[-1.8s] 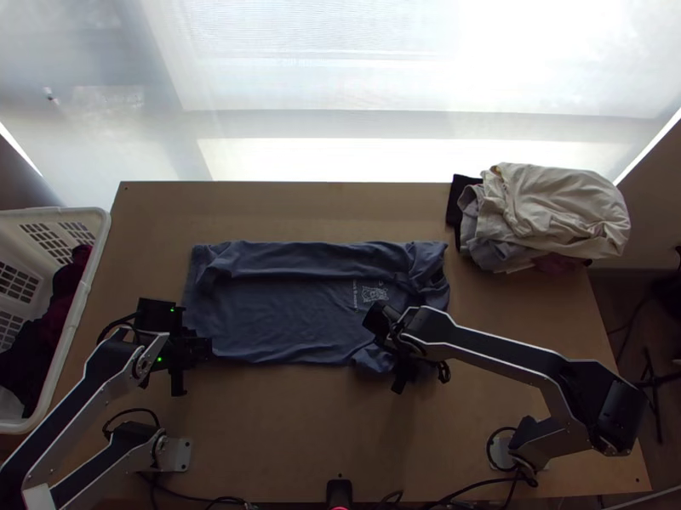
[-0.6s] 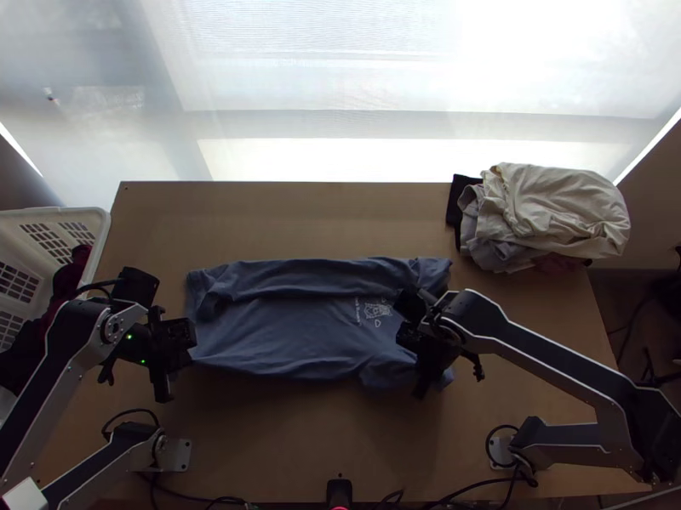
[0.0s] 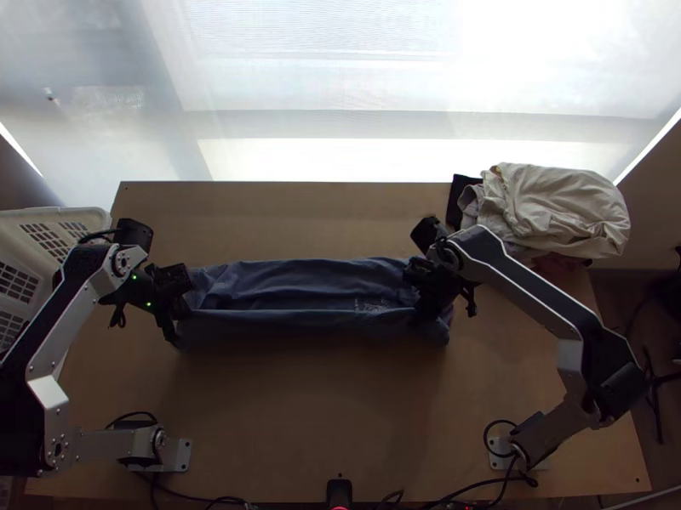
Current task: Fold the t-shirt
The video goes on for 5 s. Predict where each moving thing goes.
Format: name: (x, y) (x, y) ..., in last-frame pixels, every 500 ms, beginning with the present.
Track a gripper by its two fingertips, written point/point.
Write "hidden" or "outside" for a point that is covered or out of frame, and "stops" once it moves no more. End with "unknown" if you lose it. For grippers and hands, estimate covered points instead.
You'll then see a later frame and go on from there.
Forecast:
robot's left gripper: (193, 318)/(193, 318) (204, 306)/(204, 306) (196, 283)/(206, 306) (170, 251)/(187, 281) (198, 294)/(209, 332) (211, 312)/(218, 348) (215, 312)/(221, 346) (213, 297)/(222, 329) (208, 290)/(217, 321) (210, 306)/(212, 311) (194, 301)/(194, 303)
robot's right gripper: (419, 319)/(420, 318) (414, 300)/(415, 300) (410, 304)/(423, 294) (413, 301)/(438, 280) (420, 285)/(449, 262) (410, 295)/(438, 268) (408, 301)/(436, 273) (407, 307)/(435, 278) (404, 317)/(431, 288) stops

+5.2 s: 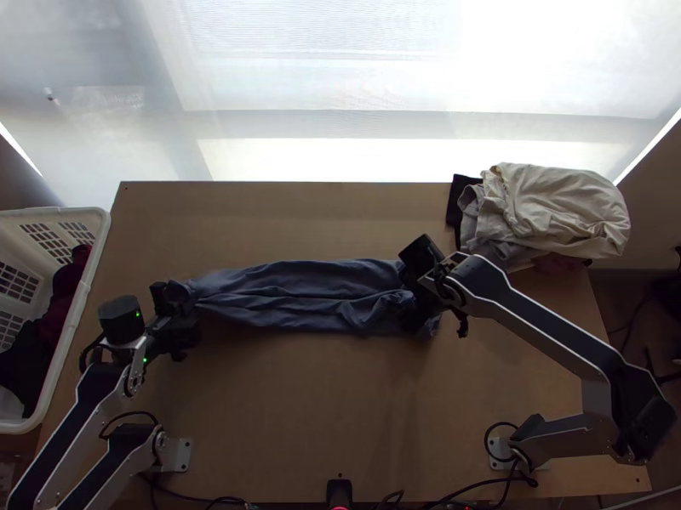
blue t-shirt: (312, 296) (330, 297) (354, 297) (371, 297) (380, 296) (383, 296) stops
robot's left gripper: (200, 302)/(201, 303) (247, 286)/(247, 287) (321, 277)/(321, 278) (382, 285)/(381, 286) (428, 285)/(422, 290) (462, 271)/(437, 294) (420, 251)/(405, 284) (346, 276)/(348, 281) (345, 297)/(345, 297) (332, 297)/(332, 297) (327, 298)/(327, 298)
robot's right gripper: (406, 317)/(434, 289) (411, 312)/(440, 285) (445, 292)/(480, 271) (479, 288)/(519, 274) (494, 292)/(537, 281) (500, 298)/(543, 289) (496, 297)/(539, 288) (462, 288)/(481, 280) (415, 284)/(415, 284) (374, 299)/(374, 299) (394, 281)/(394, 281)

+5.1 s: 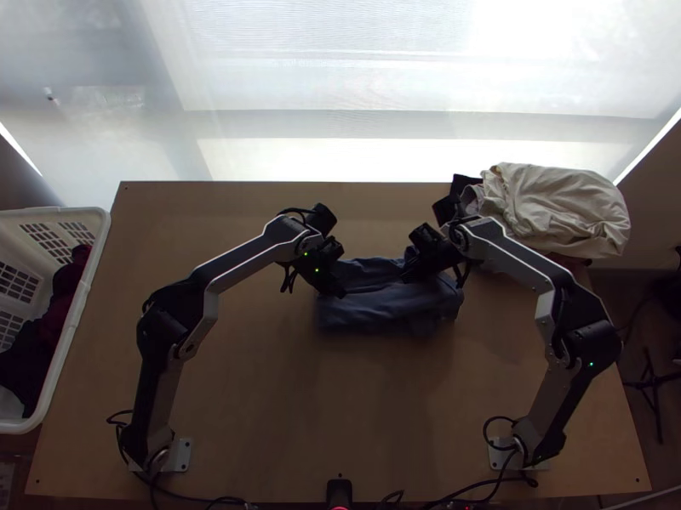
blue t-shirt: (388, 294) (389, 294) (383, 294) (382, 293) (382, 293) (382, 293) (382, 293) (383, 290) (378, 274) (383, 215) (437, 168)
robot's left gripper: (327, 298)/(327, 298) (324, 299)/(324, 299) (316, 272)/(338, 290) (264, 224)/(291, 236) (197, 205)/(228, 215) (181, 218)/(213, 229) (179, 221)/(210, 231) (176, 224)/(207, 234) (164, 223)/(196, 233) (160, 223)/(192, 232) (163, 231)/(196, 238)
robot's right gripper: (403, 275)/(403, 275) (456, 269)/(456, 269) (433, 304)/(456, 284) (381, 337)/(402, 300) (347, 362)/(357, 323) (333, 346)/(341, 309) (333, 323)/(339, 289) (344, 306)/(348, 283) (339, 268)/(340, 266) (377, 160)/(379, 157) (454, 110)/(457, 108)

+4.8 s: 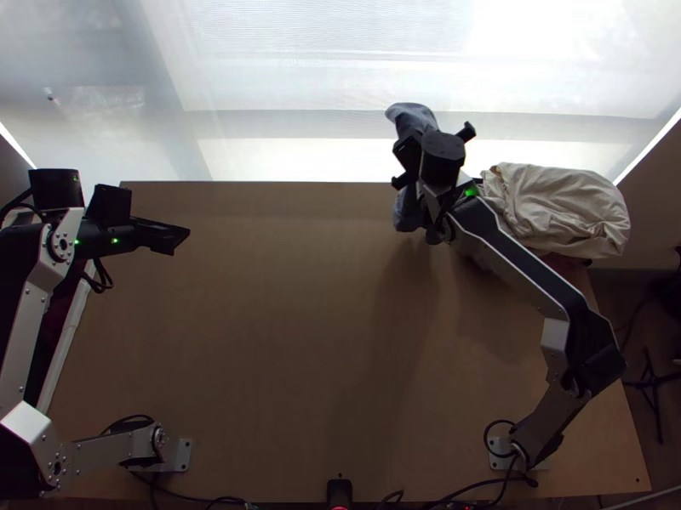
blue t-shirt: (419, 176) (464, 155) (507, 169) (549, 183) (575, 192) (576, 194) (576, 194) (572, 196) (563, 200) stops
robot's left gripper: (160, 227)/(192, 235) (167, 236)/(201, 244) (175, 248)/(208, 258) (195, 265)/(226, 279) (202, 268)/(233, 285) (191, 268)/(222, 286) (184, 283)/(215, 301) (177, 293)/(209, 310) (169, 294)/(202, 310) (167, 290)/(200, 306) (154, 275)/(193, 290)
robot's right gripper: (425, 125)/(428, 122) (488, 98)/(491, 96) (552, 110)/(556, 109) (609, 172)/(613, 172) (598, 206)/(639, 200) (646, 177)/outside (618, 153)/(619, 153) (559, 179)/(559, 179) (520, 200)/(538, 200) (524, 191)/(564, 189) (553, 233)/(608, 232)

